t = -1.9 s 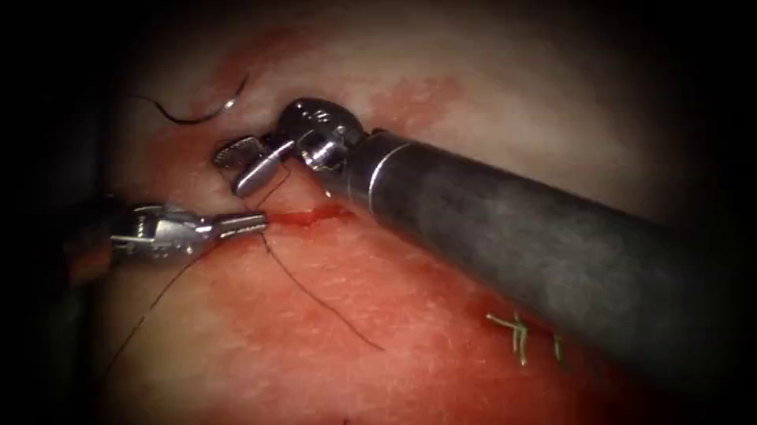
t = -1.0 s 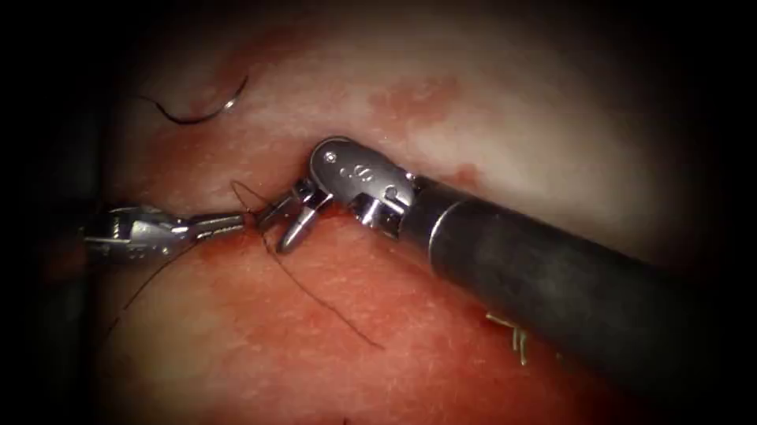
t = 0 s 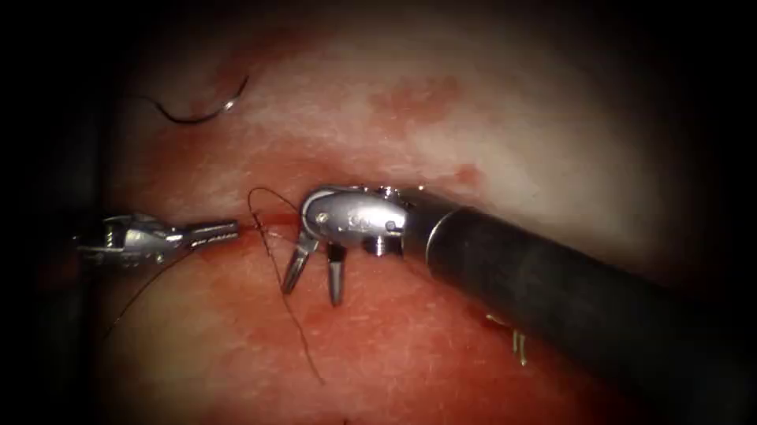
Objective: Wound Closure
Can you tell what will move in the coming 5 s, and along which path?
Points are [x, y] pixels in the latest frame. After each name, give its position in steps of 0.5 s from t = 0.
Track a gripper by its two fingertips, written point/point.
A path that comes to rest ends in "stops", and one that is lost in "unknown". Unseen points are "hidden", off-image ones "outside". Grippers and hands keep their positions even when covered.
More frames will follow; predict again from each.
black suture thread: [239, 260] [243, 252] [245, 257] [246, 262] [237, 264] [223, 254] [225, 240] [239, 243] [250, 256] stops
left gripper: [237, 224]/[238, 234] [234, 230]/[235, 239] [230, 232]/[232, 242] [228, 234]/[230, 244] [226, 235]/[229, 245] [225, 246]/[227, 257] [230, 280]/[233, 291] [234, 354]/[236, 366] outside outside outside
right gripper: [286, 293]/[336, 305] [263, 280]/[315, 292] [264, 292]/[317, 303] [286, 315]/[338, 323] [285, 323]/[307, 326] [253, 290]/[264, 294] [242, 220]/[251, 225] [255, 196]/[262, 200] [253, 178]/[259, 183] [251, 164]/[256, 169] [251, 150]/[253, 157]

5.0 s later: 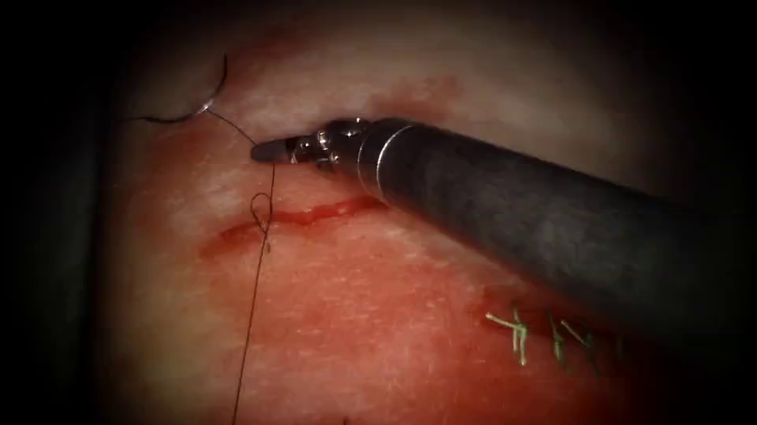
black suture thread: [252, 253] [251, 244] [250, 247] [250, 248] [266, 255] [260, 251] [249, 223] [244, 203] [237, 196] [230, 201] [229, 212]
left gripper: outside outside outside outside outside [156, 355]/[159, 372] [162, 286]/[165, 302] [188, 214]/[191, 230] [224, 172]/[227, 186] [245, 165]/[247, 178] [252, 180]/[255, 192]
right gripper: [251, 150]/[253, 157] [245, 129]/[247, 136] [241, 137]/[244, 144] [243, 135]/[245, 143] [273, 121]/[271, 151] [310, 131]/[309, 181] [300, 159]/[301, 187] [270, 172]/[270, 183] [245, 177]/[245, 190] [229, 155]/[229, 169] [223, 139]/[220, 158]

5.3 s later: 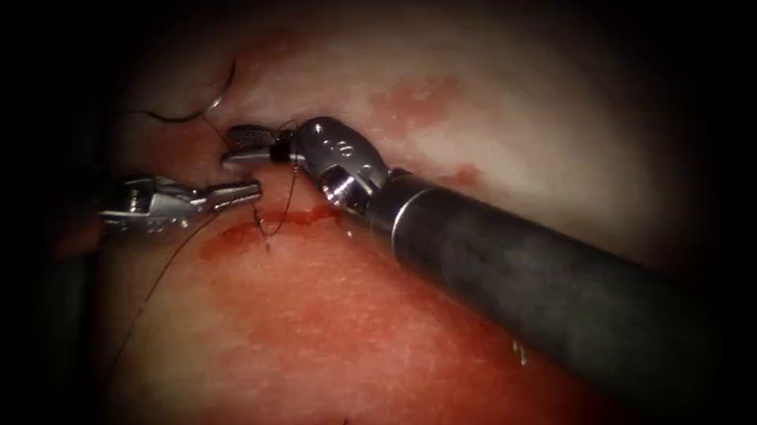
curved suture needle: [201, 104] [201, 104] [201, 105] [202, 108] [202, 111] [201, 117] [203, 121] [200, 126] [196, 133] stops
black suture thread: [231, 213] [227, 213] [225, 211] [224, 205] [224, 200] [225, 190] [230, 176] [228, 169] [233, 176] [232, 178] [232, 186]
left gripper: [258, 184]/[260, 196] [255, 187]/[258, 199] [251, 189]/[254, 201] [242, 188]/[244, 200] [233, 188]/[235, 200] [210, 167]/[212, 178] [206, 108]/[209, 120] [177, 47]/[179, 61] [167, 26]/[170, 40] [158, 22]/[161, 36] [147, 21]/[149, 35]
right gripper: [226, 135]/[221, 161] [222, 129]/[205, 162] [219, 125]/[194, 162] [218, 133]/[204, 156] [218, 140]/[214, 151] [224, 154]/[224, 162] [244, 203]/[243, 212] [257, 242]/[256, 251] [265, 263]/[264, 272] [263, 268]/[262, 276] [266, 288]/[264, 296]

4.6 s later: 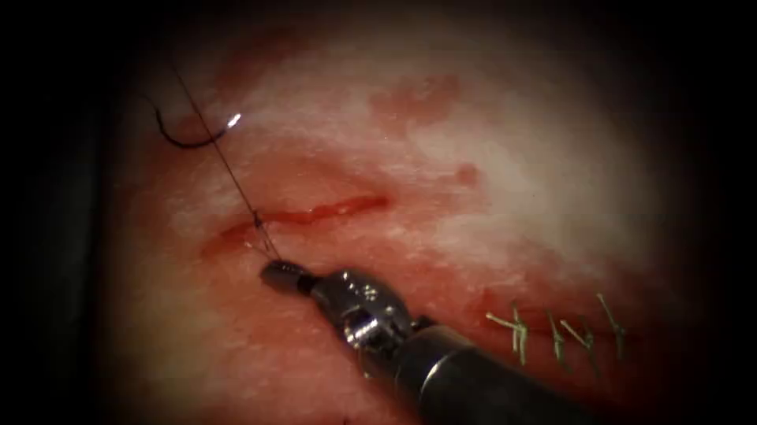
black suture thread: [232, 178] [232, 188] [234, 201] [254, 210] [258, 214] [258, 216] [255, 217] [253, 217] [252, 217] [249, 212] [267, 202]
left gripper: [156, 21]/[159, 35] [144, 21]/[147, 35] [141, 18]/[143, 32] [151, 14]/[154, 28] [145, 12]/[147, 27] [143, 15]/[146, 30] [143, 19]/[145, 34] [140, 21]/[143, 36] [138, 24]/[140, 39] [140, 27]/[142, 42] [146, 25]/[148, 41]
right gripper: [263, 268]/[261, 276] [267, 293]/[265, 301] [265, 318]/[263, 327] [318, 272]/[310, 331] [371, 243]/[365, 311] [324, 193]/[317, 258] [245, 163]/[237, 220] [205, 163]/[197, 217] [196, 177]/[190, 230] [185, 196]/[183, 217] [232, 172]/[230, 221]

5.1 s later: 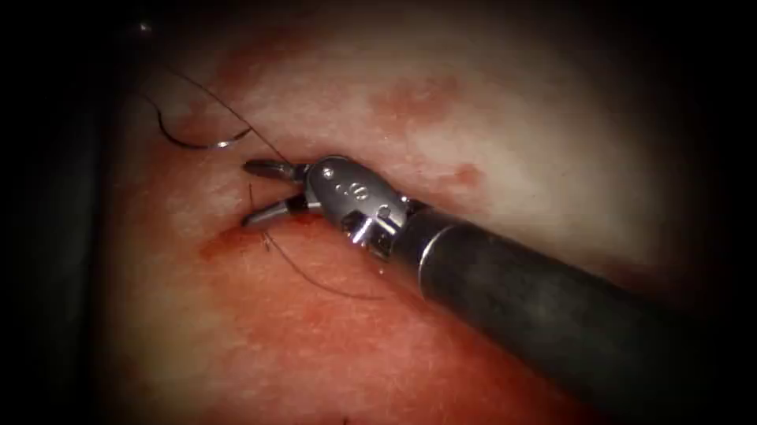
black suture thread: [272, 199] [271, 195] [291, 184] [309, 197] [314, 257] [296, 257] [296, 257] [296, 257] [296, 256] [287, 251] [273, 244]
left gripper: [147, 25]/[149, 40] [236, 17]/[239, 33] [399, 47]/[400, 59] [437, 4]/[444, 19] [334, 45]/[353, 94] [282, 147]/[296, 216] [350, 256]/[353, 315] [371, 284]/[372, 317] [370, 280]/[372, 296] [350, 267]/[352, 277] [318, 259]/[320, 270]
right gripper: [245, 165]/[242, 223] [392, 172]/[391, 233] [498, 187]/[493, 245] [482, 212]/[476, 268] [464, 226]/[459, 284] [458, 232]/[453, 290] [457, 235]/[453, 292] [454, 237]/[449, 295] [448, 237]/[444, 295] [433, 235]/[428, 294] [363, 227]/[364, 287]

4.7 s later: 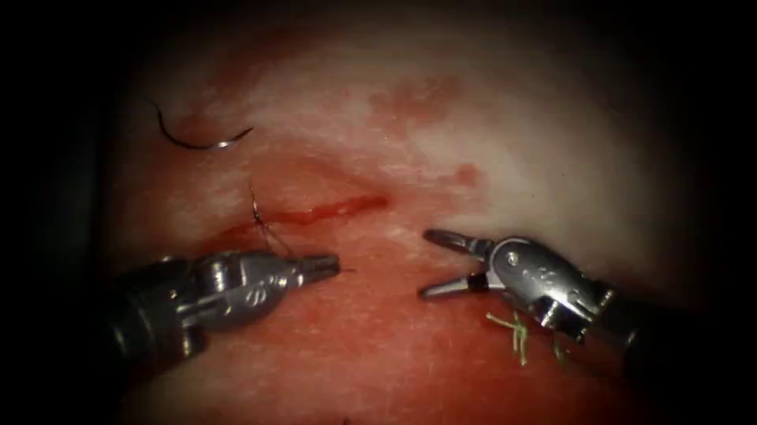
black suture thread: [282, 247] [267, 243] [253, 238] [253, 236] [252, 237] [252, 239] [255, 234] [261, 223] stops
left gripper: [337, 260]/[339, 270] [305, 258]/[307, 269] [272, 256]/[274, 268] [273, 253]/[276, 266] [273, 257]/[275, 270] [271, 262]/[273, 275] [268, 278]/[270, 290] [325, 336]/[327, 347] [369, 346]/[369, 386] [296, 303]/[299, 383] [222, 217]/[225, 289]
right gripper: [425, 234]/[419, 294] [321, 222]/[327, 282] [218, 210]/[235, 269] [190, 215]/[213, 269] [185, 221]/[211, 274] [185, 226]/[212, 280] [227, 231]/[243, 290] [354, 232]/[360, 295] [395, 233]/[400, 298] [386, 238]/[391, 303] [395, 243]/[397, 309]

